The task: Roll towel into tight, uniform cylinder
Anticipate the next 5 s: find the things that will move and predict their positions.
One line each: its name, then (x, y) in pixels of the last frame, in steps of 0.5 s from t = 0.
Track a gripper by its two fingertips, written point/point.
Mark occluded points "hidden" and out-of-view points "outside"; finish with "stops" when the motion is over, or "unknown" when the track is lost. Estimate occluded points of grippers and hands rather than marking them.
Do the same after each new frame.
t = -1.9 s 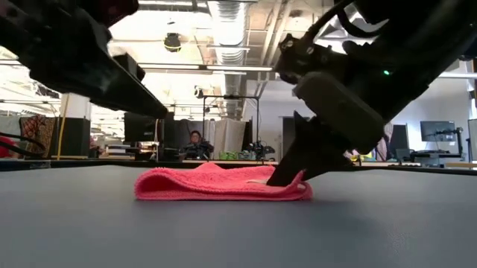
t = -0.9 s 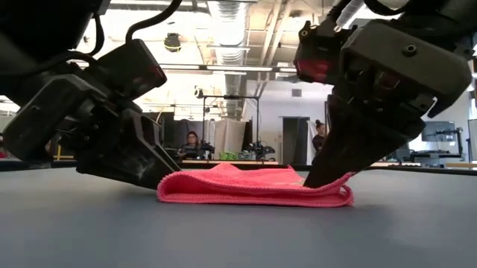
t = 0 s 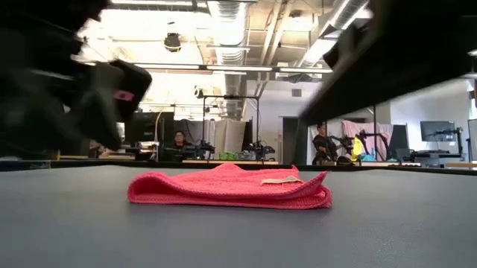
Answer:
pink towel: (230, 188) (230, 188) (230, 188) (230, 188) (232, 187) (229, 186) (218, 186) (205, 189) (202, 190) (206, 190) (211, 190)
left gripper: (51, 149)/(116, 144) (73, 168)/(129, 151) (88, 193)/(152, 165) (94, 200)/(150, 176) (127, 198)/(156, 182) (133, 196)/(147, 185) (84, 186)/(108, 183) (19, 167)/(59, 177) (5, 146)/(63, 134) (39, 164)/(85, 147) (83, 191)/(107, 177)
right gripper: (307, 123)/(301, 118) (335, 145)/(314, 129) (341, 177)/(300, 154) (349, 203)/(307, 180) (332, 208)/(312, 191) (317, 202)/(314, 191) (307, 200)/(309, 190) (292, 200)/(300, 191) stops

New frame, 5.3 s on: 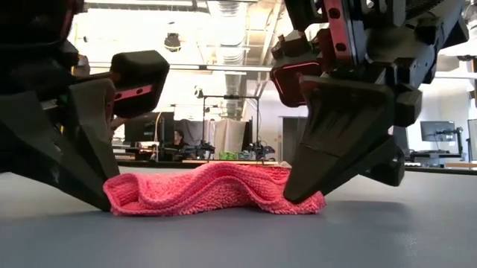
pink towel: (215, 190) (199, 195) (198, 195) (200, 195) (210, 194) (194, 194) (200, 195) (187, 191) (184, 188) (182, 189) (187, 190)
left gripper: (109, 208)/(121, 195) (39, 159)/(51, 156) (31, 153)/(63, 152) (14, 167)/(101, 147) (82, 205)/(112, 186) (51, 215)/(75, 198) (66, 206)/(87, 195) (18, 160)/(59, 154) (33, 72)/(66, 74) (13, 130)/(63, 132) (77, 166)/(104, 150)
right gripper: (291, 199)/(302, 193) (307, 201)/(320, 194) (305, 200)/(317, 194) (304, 199)/(317, 194) (304, 199)/(317, 194) (296, 189)/(312, 191) (311, 192)/(327, 197) (306, 195)/(324, 196) (305, 195)/(323, 196) stops

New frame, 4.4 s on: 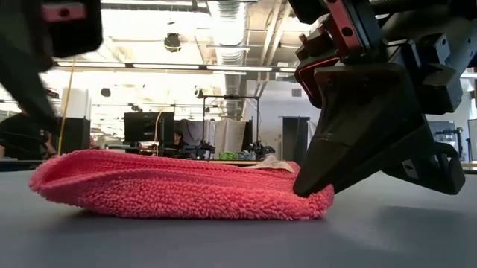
pink towel: (181, 189) (186, 190) (192, 191) (197, 194) (180, 191) (173, 191) (171, 192) (164, 190) (157, 187) (157, 188) (158, 191)
left gripper: (0, 123)/(54, 128) (64, 159)/(95, 146) (116, 195)/(129, 170) (113, 207)/(127, 188) (99, 201)/(114, 188) (101, 196)/(116, 185) (100, 195)/(116, 184) (85, 180)/(102, 173) (76, 155)/(92, 154) (89, 153)/(101, 147) (123, 185)/(137, 179)
right gripper: (301, 193)/(319, 194) (302, 194)/(320, 195) (302, 194)/(319, 195) (308, 178)/(325, 182) (319, 114)/(320, 109) (267, 156)/(260, 129) (229, 210)/(226, 181) (221, 214)/(233, 196) (210, 212)/(237, 197) stops

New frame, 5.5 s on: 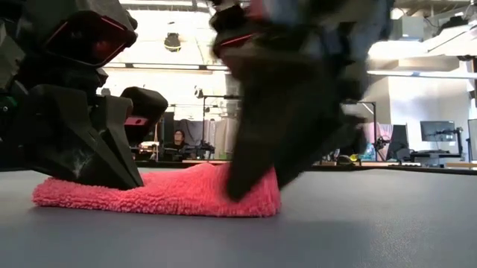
pink towel: (162, 191) (165, 188) (165, 190) (162, 192) (161, 192) (159, 203) (164, 214) (164, 214) (164, 214) (164, 214) (171, 215)
left gripper: (130, 190)/(142, 185) (130, 191)/(141, 186) (133, 191)/(144, 186) (133, 191)/(144, 186) (128, 191)/(139, 186) (96, 172)/(109, 169) (4, 125)/(30, 126) (0, 138)/(0, 134) (0, 201)/(43, 170) (0, 214)/(29, 190) (0, 199)/(39, 188)
right gripper: (234, 197)/(268, 189) (266, 118)/(251, 84) (236, 177)/(226, 153) (231, 208)/(227, 179) (243, 212)/(241, 199) (259, 222)/(255, 207) (258, 243)/(279, 223) (256, 244)/(280, 226) (256, 244)/(280, 226) (256, 244)/(280, 226) (259, 243)/(285, 227)

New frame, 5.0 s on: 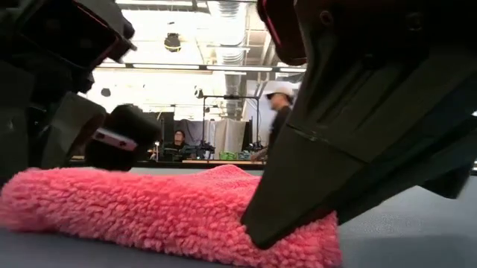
pink towel: (171, 215) (184, 212) (196, 210) (195, 205) (194, 205) (194, 205) (195, 205) (200, 203) (208, 200) (204, 196) (194, 195)
left gripper: (0, 199)/(39, 188) (19, 191)/(55, 185) (39, 182)/(71, 182) (8, 157)/(35, 177) (0, 94)/(32, 95) (12, 146)/(114, 134) (66, 222)/(138, 180) (85, 219)/(105, 193) (84, 215)/(103, 191) (90, 200)/(112, 184) (85, 198)/(110, 183)
right gripper: (259, 243)/(285, 227) (267, 238)/(295, 227) (274, 233)/(306, 227) (277, 232)/(310, 227) (276, 233)/(308, 228) (275, 234)/(308, 228) (276, 234)/(309, 228) (289, 220)/(320, 217) (333, 142)/(349, 153) (278, 63)/(271, 55) (231, 142)/(216, 124)

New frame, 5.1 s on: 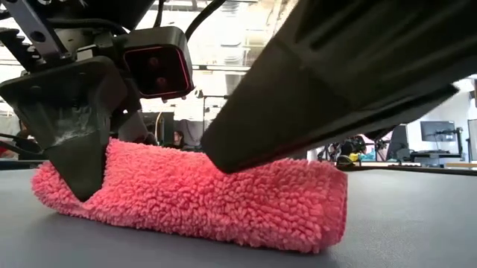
pink towel: (192, 195) (186, 196) (180, 197) (174, 197) (168, 197) (168, 197) (168, 198) (169, 199) (171, 200) (173, 201) (177, 200)
left gripper: (83, 199)/(109, 183) (78, 200)/(104, 184) (55, 182)/(79, 174) (27, 160)/(48, 161) (0, 138)/(18, 147) (11, 21)/(60, 37) (11, 144)/(75, 141) (13, 183)/(85, 169) (15, 202)/(95, 177) (26, 213)/(97, 185) (47, 211)/(87, 190)
right gripper: (222, 166)/(206, 146) (212, 182)/(202, 167) (209, 189)/(202, 178) (208, 195)/(203, 186) (207, 201)/(204, 194) (206, 201)/(203, 194) (205, 202)/(202, 194) (202, 202)/(199, 194) (199, 202)/(196, 194) stops

